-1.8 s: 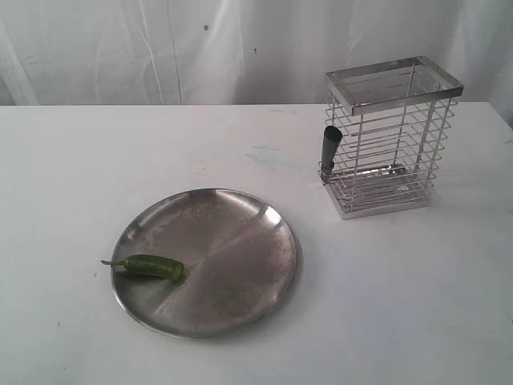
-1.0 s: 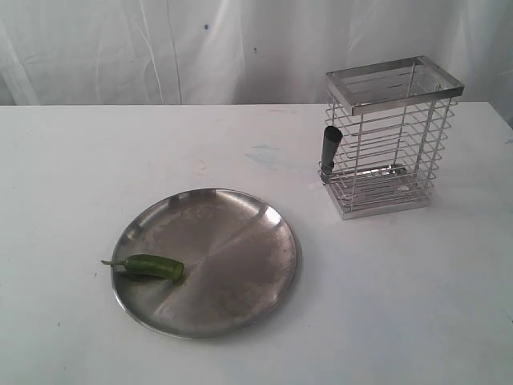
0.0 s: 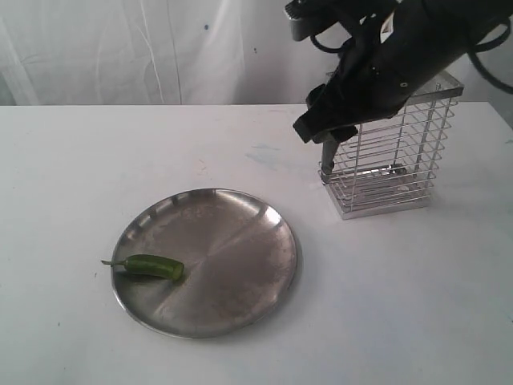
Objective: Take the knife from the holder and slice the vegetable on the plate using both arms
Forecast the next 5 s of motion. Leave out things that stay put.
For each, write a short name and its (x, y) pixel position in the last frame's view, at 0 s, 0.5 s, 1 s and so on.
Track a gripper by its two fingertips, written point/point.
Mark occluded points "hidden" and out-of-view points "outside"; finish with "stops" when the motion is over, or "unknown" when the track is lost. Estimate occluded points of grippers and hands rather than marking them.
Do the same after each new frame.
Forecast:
black knife: (329, 155) (329, 155) (328, 156) (323, 160) (332, 128) (337, 112) (324, 164) (309, 195) (260, 192) (208, 158) (188, 141)
robot's left gripper: outside outside outside outside outside outside outside outside outside (44, 227)/(50, 228) (141, 212)/(150, 215)
robot's right gripper: (310, 141)/(347, 117) (302, 161)/(335, 137) (310, 164)/(339, 143) (319, 150)/(329, 141) (344, 117)/(357, 109) (354, 75)/(371, 68) (358, 153)/(376, 147) (375, 215)/(390, 208) (315, 231)/(329, 221) (259, 147)/(276, 139) (227, 158)/(244, 151)

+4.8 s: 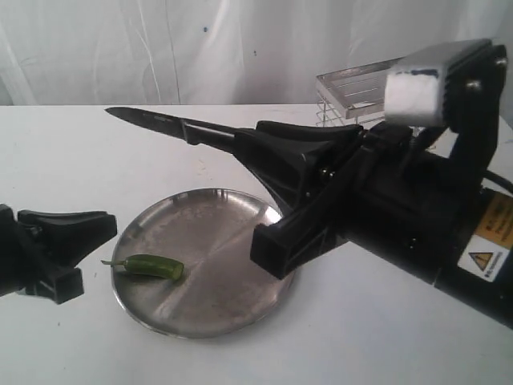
black knife: (186, 130) (191, 159) (196, 188) (209, 186) (222, 176) (222, 178) (223, 172) (224, 166) (227, 141) (228, 135) (228, 135)
robot's left gripper: (104, 227)/(114, 229) (181, 191)/(191, 195) (183, 198)/(193, 203) (157, 218)/(181, 239) (120, 207)/(145, 240) (134, 228)/(151, 264) (228, 250)/(246, 274) (214, 219)/(225, 268) outside (115, 292)/(121, 343) (142, 252)/(145, 297)
robot's right gripper: (237, 143)/(255, 136) (218, 191)/(234, 183) (232, 245)/(247, 236) (238, 236)/(253, 230) (249, 225)/(265, 220) (249, 226)/(265, 222) (249, 226)/(265, 222) (251, 216)/(267, 211) (258, 188)/(274, 184) stops

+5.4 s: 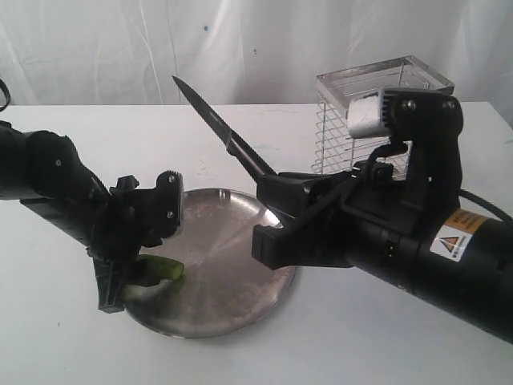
black knife: (228, 136) (226, 136) (249, 170) (254, 214) (245, 240) (227, 257) (225, 263) (227, 268) (229, 272) stops
green pepper: (151, 266) (155, 258) (170, 260) (186, 271) stops
robot's left gripper: (157, 245)/(159, 286) (157, 251)/(160, 275) (170, 256)/(190, 267) (155, 250)/(189, 264) (148, 211)/(185, 222) (150, 204)/(187, 214) (150, 203)/(188, 214) (152, 200)/(189, 209) (157, 205)/(189, 213) (205, 225)/(214, 228) (207, 224)/(216, 227)
robot's right gripper: (257, 190)/(274, 186) (256, 190)/(273, 187) (285, 223)/(299, 217) (280, 248)/(293, 239) (270, 270)/(282, 261) (247, 290)/(261, 282) (246, 300)/(260, 293) (250, 315)/(264, 308) (252, 322)/(265, 314) (253, 328)/(267, 320) (249, 331)/(262, 323)

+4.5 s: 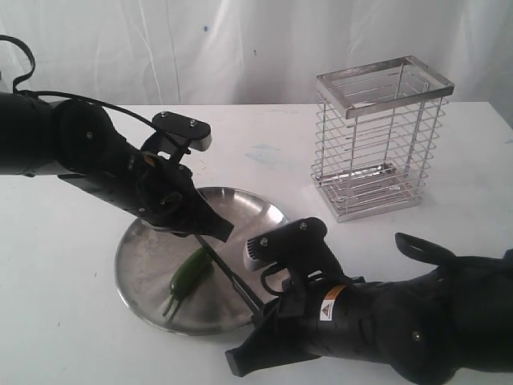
black knife: (232, 275) (228, 274) (224, 274) (224, 274) (222, 272) (223, 274) (224, 274) (224, 279) (224, 282) stops
green pepper: (190, 272) (186, 272) (182, 271) stops
robot's left gripper: (205, 225)/(214, 228) (207, 224)/(216, 227) (206, 240)/(215, 243) (206, 241)/(215, 244) (206, 241)/(215, 244) (207, 240)/(215, 243) (207, 240)/(215, 243) (207, 237)/(216, 240) (207, 230)/(215, 234) (190, 213)/(198, 216) (188, 246)/(196, 249)

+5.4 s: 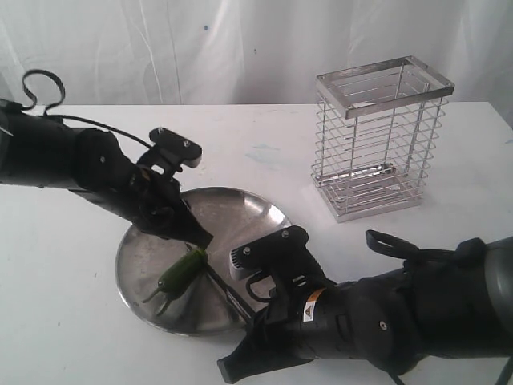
black knife: (224, 286) (224, 286) (212, 277) (206, 276) (209, 254) (207, 219) (206, 212) (211, 207) (225, 214) (226, 246) (210, 267)
green pepper: (180, 274) (180, 274) (163, 271) (155, 270) (152, 269) (154, 272) (155, 274) (161, 271) (167, 269) (169, 273) (169, 274)
robot's left gripper: (187, 227)/(195, 231) (180, 235)/(194, 242) (178, 244)/(193, 250) (178, 245)/(192, 251) (170, 229)/(193, 239) (130, 275)/(166, 276) (139, 269)/(174, 268) (150, 270)/(173, 275) (162, 260)/(182, 278) (159, 233)/(190, 259) (134, 193)/(170, 213)
robot's right gripper: (249, 341)/(262, 333) (249, 342)/(262, 333) (235, 327)/(248, 318) (222, 328)/(235, 319) (233, 311)/(246, 303) (230, 264)/(243, 256) (230, 262)/(243, 254) (229, 257)/(242, 250) (260, 259)/(272, 253) (255, 291)/(267, 282) (238, 313)/(250, 303)

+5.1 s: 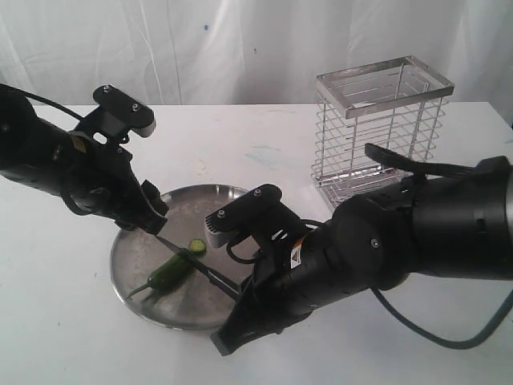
black knife: (208, 271) (206, 269) (206, 269) (206, 269) (206, 269) (208, 274) (211, 282) stops
robot's left gripper: (134, 193)/(170, 214) (133, 195)/(170, 216) (134, 196)/(170, 216) (154, 210)/(161, 213) (165, 217)/(168, 218) (173, 230)/(175, 231) (179, 242)/(182, 243) (173, 222)/(175, 223) (170, 235)/(173, 236) (170, 249)/(172, 250) (168, 235)/(171, 236)
robot's right gripper: (239, 316)/(251, 306) (237, 315)/(249, 305) (238, 313)/(249, 303) (238, 315)/(249, 305) (238, 315)/(249, 305) (238, 316)/(249, 305) (244, 330)/(255, 319) stops

